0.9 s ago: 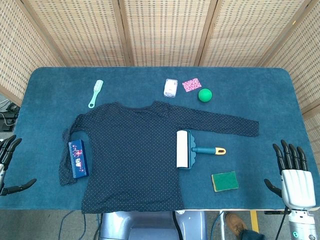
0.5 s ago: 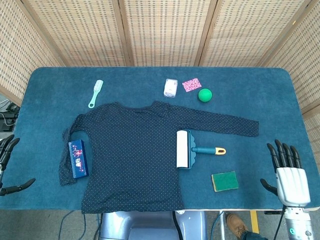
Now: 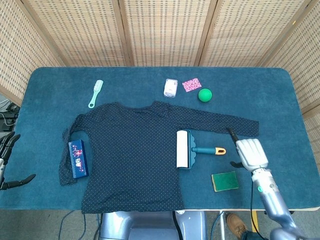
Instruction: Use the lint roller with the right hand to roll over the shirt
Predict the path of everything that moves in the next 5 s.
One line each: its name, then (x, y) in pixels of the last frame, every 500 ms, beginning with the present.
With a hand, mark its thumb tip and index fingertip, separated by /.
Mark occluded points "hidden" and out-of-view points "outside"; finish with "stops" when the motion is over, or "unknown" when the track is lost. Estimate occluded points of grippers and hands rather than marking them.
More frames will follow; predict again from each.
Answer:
teal lint roller with white roll: (194, 149) (194, 149) (194, 149) (194, 149) (192, 149) (189, 141) (181, 136) (171, 141) (156, 154) (151, 158) (172, 143)
left robot hand: (35, 175)/(20, 135) (37, 172)/(22, 133) (38, 172)/(23, 132) (38, 172)/(23, 132) (37, 171)/(23, 132) (37, 171)/(23, 131) stops
right robot hand: (230, 163)/(229, 128) (206, 158)/(202, 137) (205, 157)/(202, 140) (201, 157)/(198, 143) (200, 155)/(197, 142) (197, 145)/(193, 135) (191, 137)/(182, 130) (184, 137)/(172, 135) (168, 148)/(157, 147) (162, 151)/(152, 152) (181, 136)/(172, 137)

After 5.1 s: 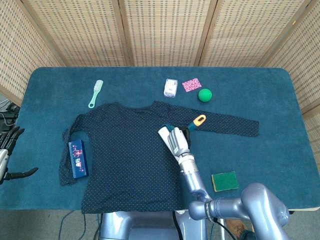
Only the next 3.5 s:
teal lint roller with white roll: (177, 139) (167, 144) (146, 160) (146, 161) (171, 143) (177, 142) stops
left robot hand: (38, 169)/(25, 129) (39, 169)/(26, 129) (39, 168)/(26, 129) (39, 168)/(26, 129) (41, 169)/(28, 130) (42, 169)/(29, 130) (41, 174)/(29, 133) (37, 178)/(24, 138)
right robot hand: (186, 132)/(177, 133) (175, 136)/(167, 138) (155, 152)/(147, 155) (154, 152)/(147, 156) (179, 136)/(169, 137) (188, 134)/(170, 128) (206, 145)/(198, 120) (239, 166)/(236, 134)

